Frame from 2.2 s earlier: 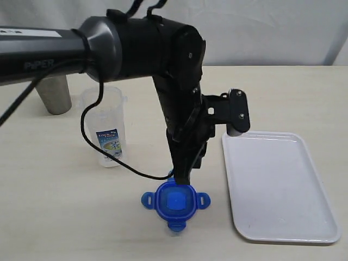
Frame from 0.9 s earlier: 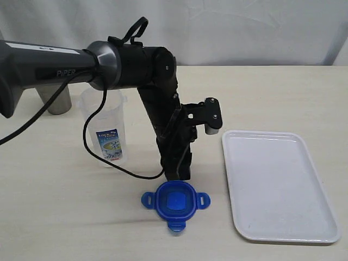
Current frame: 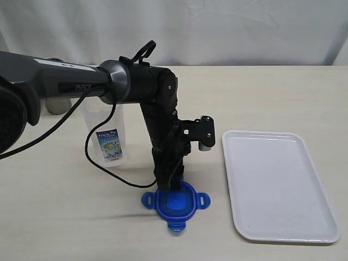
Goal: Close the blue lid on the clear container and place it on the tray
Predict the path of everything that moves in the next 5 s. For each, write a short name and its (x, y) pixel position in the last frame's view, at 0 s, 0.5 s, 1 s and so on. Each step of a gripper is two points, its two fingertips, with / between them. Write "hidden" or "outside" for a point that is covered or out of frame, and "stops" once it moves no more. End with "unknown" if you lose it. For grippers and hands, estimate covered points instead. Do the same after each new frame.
blue lid: (176, 201) (176, 201) (176, 202) (177, 190) (177, 179) (170, 128) (160, 67) (141, 50) (108, 38) (93, 48) (93, 47)
robot's left gripper: (177, 170)/(175, 190) (176, 168)/(173, 187) (177, 168)/(175, 183) (177, 174)/(177, 176) (178, 162)/(178, 164) (177, 114)/(177, 116) (161, 49)/(161, 51) (139, 32)/(139, 34) (100, 8)/(100, 10) (89, 27)/(89, 29) (83, 23)/(83, 25)

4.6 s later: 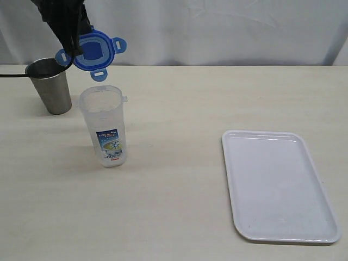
blue lid: (91, 51) (94, 46) (95, 36) (108, 51) (105, 60) (102, 70) stops
robot's left gripper: (85, 29)/(86, 31) (82, 19)/(83, 21) outside (95, 29)/(95, 31) (96, 42)/(96, 44) (89, 55)/(89, 57) (91, 53)/(91, 56) (93, 52)/(93, 54) (94, 58)/(95, 60) (95, 57)/(96, 59) (96, 54)/(96, 56)

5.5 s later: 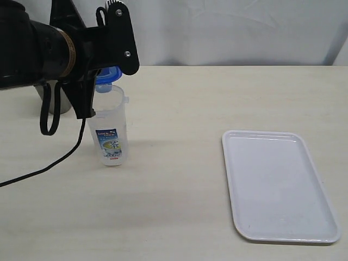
blue lid: (102, 71) (103, 72) hidden hidden hidden (104, 98) hidden hidden hidden hidden hidden
robot's left gripper: (93, 56)/(94, 58) (96, 63)/(96, 65) (97, 78)/(98, 80) (101, 89)/(102, 92) (106, 104)/(106, 106) (100, 111)/(101, 114) (104, 114)/(104, 116) (104, 114)/(104, 116) (104, 109)/(104, 111) (100, 109)/(100, 111) (104, 110)/(104, 112)

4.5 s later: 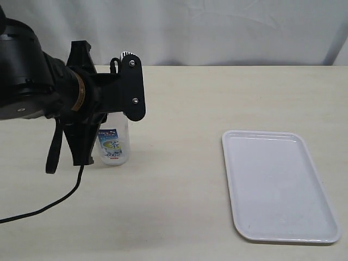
robot's left gripper: (100, 109)/(100, 111) (104, 110)/(104, 112) (102, 113)/(103, 117) (100, 98)/(103, 124) (95, 70)/(95, 71) (94, 79)/(94, 79) (102, 101)/(102, 101) (102, 102)/(102, 102) (79, 53)/(97, 71) (69, 61)/(95, 82) (65, 74)/(105, 112)

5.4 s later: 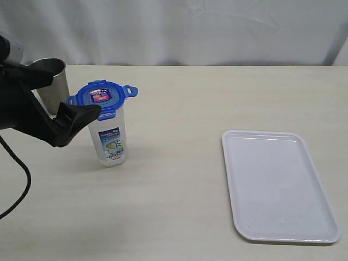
robot's left gripper: (51, 74)/(96, 108) (47, 92)/(82, 120) (73, 119)/(94, 144) (84, 131)/(100, 153) (99, 123)/(112, 146) (102, 124)/(116, 149) (102, 124)/(116, 149) (108, 119)/(122, 140) (103, 123)/(118, 147) (104, 134)/(118, 156) (107, 129)/(122, 148)

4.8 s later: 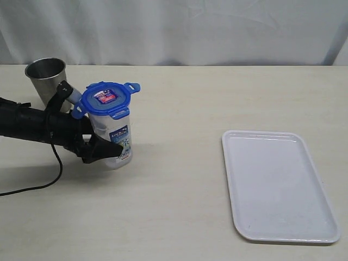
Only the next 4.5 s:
blue lid: (105, 98) (106, 99) (105, 97) (101, 88) (101, 87) (106, 91) stops
robot's left gripper: (103, 131)/(119, 151) (109, 126)/(124, 145) (108, 126)/(123, 145) (110, 129)/(121, 142) (107, 127)/(119, 140) (109, 127)/(114, 147) (113, 125)/(115, 146) (114, 125)/(115, 146) (114, 126)/(115, 146) (108, 123)/(111, 144)

